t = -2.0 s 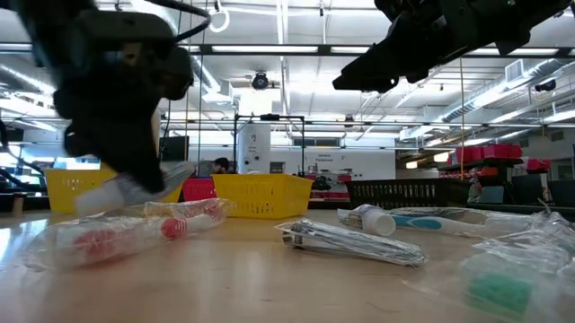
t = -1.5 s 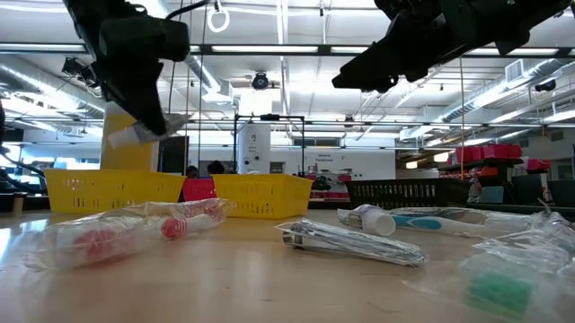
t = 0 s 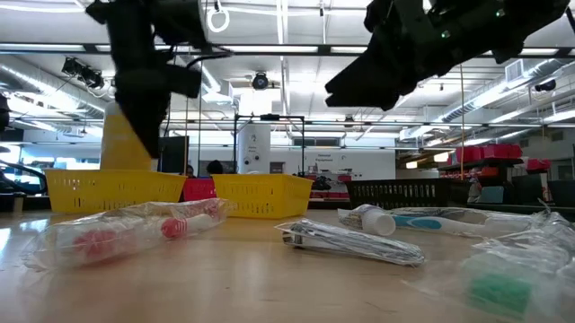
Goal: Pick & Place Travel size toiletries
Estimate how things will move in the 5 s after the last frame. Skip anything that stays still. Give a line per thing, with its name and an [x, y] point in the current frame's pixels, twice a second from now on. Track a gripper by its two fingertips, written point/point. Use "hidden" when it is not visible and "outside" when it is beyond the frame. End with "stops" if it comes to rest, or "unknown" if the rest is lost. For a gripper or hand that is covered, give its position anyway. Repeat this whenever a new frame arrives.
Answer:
wrapped red toothbrush: [126, 234] [126, 234] [126, 234] [123, 236] [114, 222] [145, 202] [178, 133] [195, 135] [208, 158] [216, 171] hidden
robot's left gripper: [157, 158]/[157, 157] [173, 141]/[182, 131] [199, 181]/[206, 168] [191, 218]/[208, 206] [201, 230]/[209, 225] [217, 219]/[220, 217] [236, 115]/[239, 114] [248, 107]/[250, 107] [248, 136]/[251, 136] [233, 160]/[237, 160] [235, 162]/[244, 162]
robot's right gripper: [326, 91]/[327, 103] [320, 98]/[322, 111] [320, 102]/[323, 112] [328, 104]/[326, 116] [330, 109]/[328, 120] stops

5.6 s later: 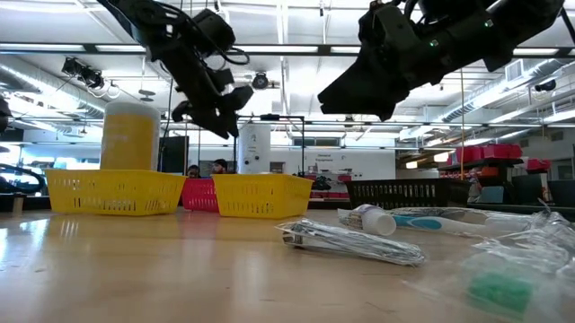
robot's left gripper: [229, 137]/[237, 136] [246, 113]/[250, 110] [248, 103]/[251, 97] [262, 119]/[266, 111] [265, 115]/[269, 106] [231, 98]/[223, 75] outside outside outside outside outside
robot's right gripper: [319, 99]/[321, 109] [328, 111]/[329, 121] [363, 110]/[352, 129] [411, 139]/[390, 153] [420, 151]/[401, 164] [416, 151]/[399, 162] stops

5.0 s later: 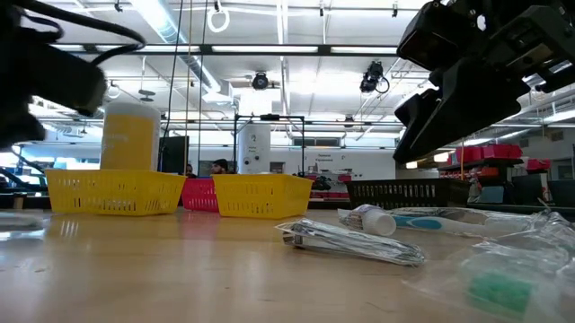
wrapped silver nail clipper: [14, 223] [226, 141] [287, 131] hidden hidden hidden hidden hidden hidden hidden hidden
robot's left gripper: outside [221, 141]/[224, 140] [280, 133]/[282, 133] [257, 179]/[256, 180] [269, 191]/[266, 194] [270, 187]/[267, 192] [267, 146]/[264, 146] [264, 114]/[260, 109] [276, 102]/[275, 96] stops
robot's right gripper: [415, 152]/[398, 158] [411, 147]/[394, 154] [406, 140]/[389, 147] [400, 140]/[385, 147] [397, 144]/[382, 150] [400, 149]/[386, 155] [461, 134]/[448, 144] [502, 149]/[491, 159] [501, 149]/[490, 159] [549, 97]/[513, 117] outside

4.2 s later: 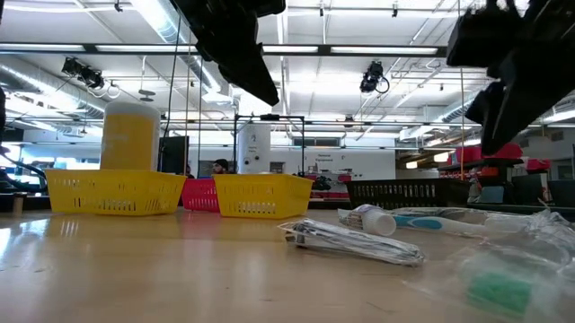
wrapped green toothbrush: [510, 271] [510, 271] [510, 271] [510, 271] [505, 269] [493, 265] [485, 263] stops
robot's left gripper: [276, 102]/[275, 96] [276, 102]/[275, 96] [276, 102]/[276, 95] [276, 102]/[276, 96] [277, 102]/[275, 96] [279, 100]/[278, 94] [279, 100]/[278, 94] [280, 100]/[278, 96] [280, 100]/[278, 95] [286, 95]/[285, 90] [314, 60]/[310, 51]
robot's right gripper: [500, 140]/[487, 151] outside outside outside outside [420, 111]/[420, 112] [410, 170]/[412, 170] [406, 181]/[410, 182] [381, 154]/[387, 157] [391, 114]/[386, 129] [429, 140]/[418, 157]

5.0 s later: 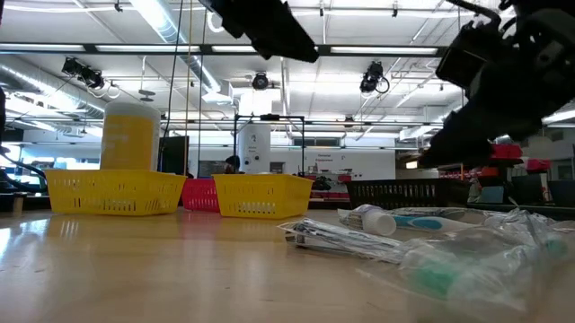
white toothpaste tube: [367, 220] [367, 220] [367, 220] [357, 219] [363, 219] [330, 178] [311, 125] [304, 100] [301, 103] [256, 133] [188, 122]
robot's left gripper: [316, 57]/[312, 47] [320, 67]/[315, 58] [262, 67]/[255, 57] [251, 72]/[242, 61] [251, 72]/[243, 62] [255, 78]/[254, 66] [265, 103]/[266, 95] [270, 99]/[271, 91] [270, 98]/[270, 93] [244, 116]/[245, 113] [158, 114]/[160, 115]
robot's right gripper: [430, 145]/[419, 161] [429, 127]/[410, 139] [382, 155]/[343, 149] [374, 218]/[327, 199] [368, 234]/[345, 226] [324, 190]/[317, 185] [299, 123]/[296, 122] [287, 100]/[285, 100] [287, 101]/[285, 101] [304, 139]/[305, 137] [307, 143]/[309, 144]

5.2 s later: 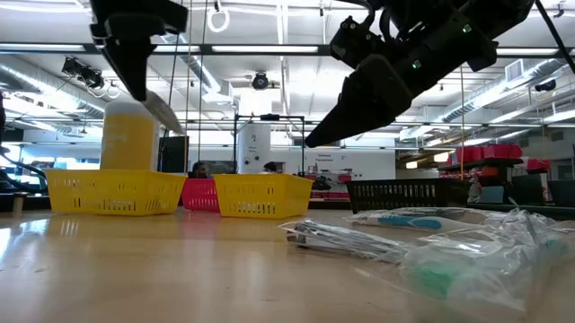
white toothpaste tube: [162, 111] [115, 174] hidden hidden hidden hidden hidden hidden hidden hidden hidden
wrapped blue toothbrush: [456, 223] [456, 223] [456, 223] [456, 223] [456, 223] [449, 223] [413, 194] [377, 164] [345, 144] [336, 131] [336, 131]
robot's left gripper: [140, 100]/[142, 101] [101, 165]/[99, 167] [103, 177]/[99, 182] [115, 169]/[110, 176] [194, 123]/[194, 122] [223, 106]/[224, 102] [224, 106]/[225, 102] [275, 64]/[274, 49] [308, 109]/[307, 94] [302, 126]/[302, 118] [302, 124]/[302, 120]
robot's right gripper: [307, 143]/[309, 143] [308, 143]/[309, 143] [307, 143]/[309, 144] [325, 150]/[322, 153] [462, 205]/[448, 208] [440, 230]/[434, 228] [438, 234]/[437, 233] [406, 178]/[405, 178] [351, 148]/[351, 150] [327, 129]/[327, 131] [327, 129]/[327, 131]

